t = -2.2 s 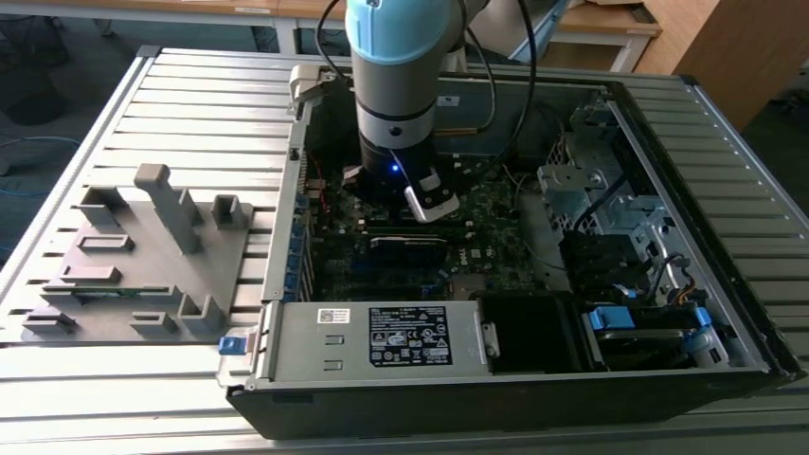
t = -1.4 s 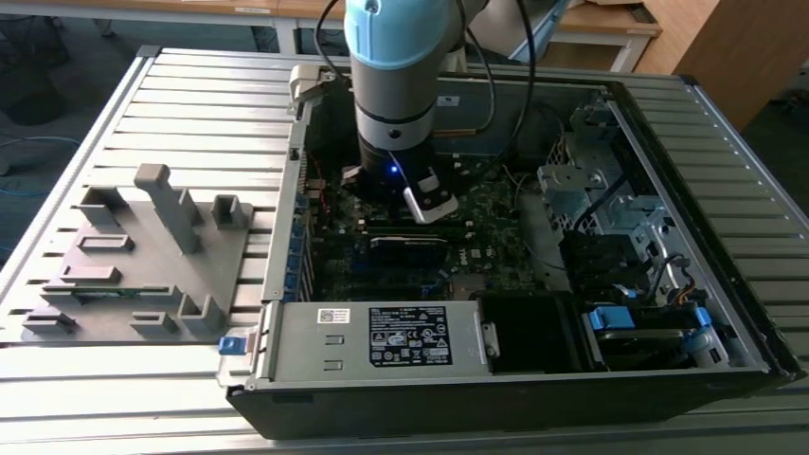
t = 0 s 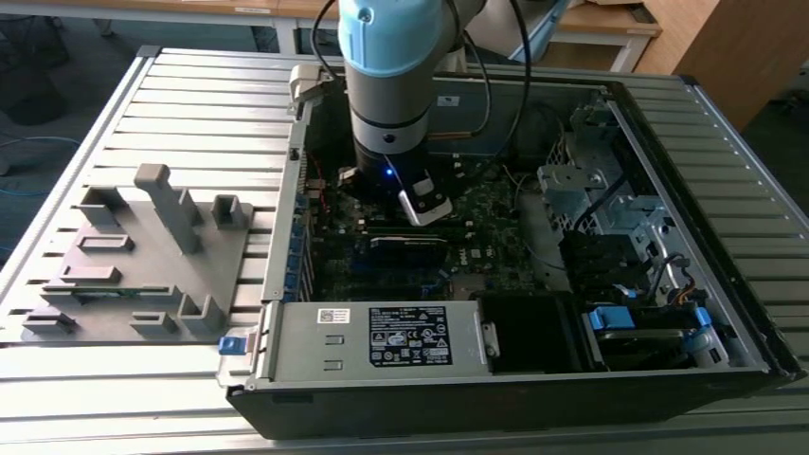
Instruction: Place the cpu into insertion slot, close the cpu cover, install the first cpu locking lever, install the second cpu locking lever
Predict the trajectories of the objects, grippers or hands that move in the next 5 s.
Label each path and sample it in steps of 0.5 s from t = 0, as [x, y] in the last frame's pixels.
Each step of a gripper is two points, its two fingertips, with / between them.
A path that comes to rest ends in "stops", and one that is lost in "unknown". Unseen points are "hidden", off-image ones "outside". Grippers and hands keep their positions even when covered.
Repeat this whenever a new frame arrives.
gripper: [394, 215]/[394, 215] [394, 216]/[394, 216] [394, 216]/[393, 216] [394, 213]/[394, 213] [394, 209]/[394, 209] [394, 205]/[394, 205] [394, 204]/[394, 204] [395, 206]/[395, 206] [401, 204]/[401, 204] [414, 203]/[413, 203] [423, 202]/[423, 202]

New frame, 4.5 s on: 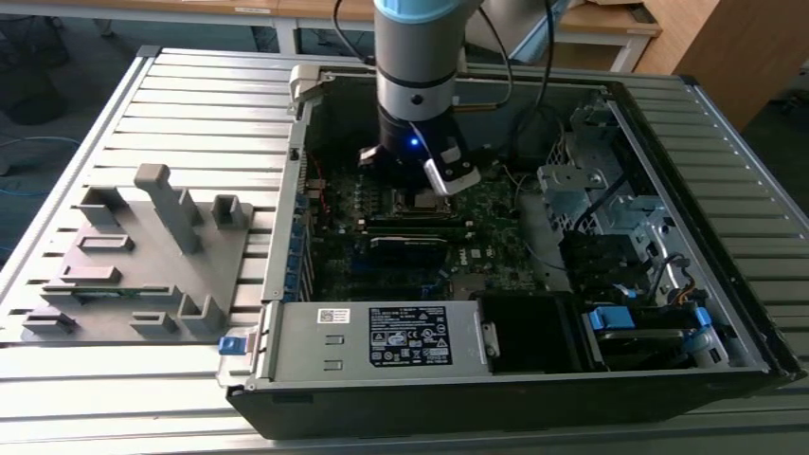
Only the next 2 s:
gripper: [414, 203]/[413, 203] [423, 202]/[423, 202] [423, 197]/[423, 197] stops

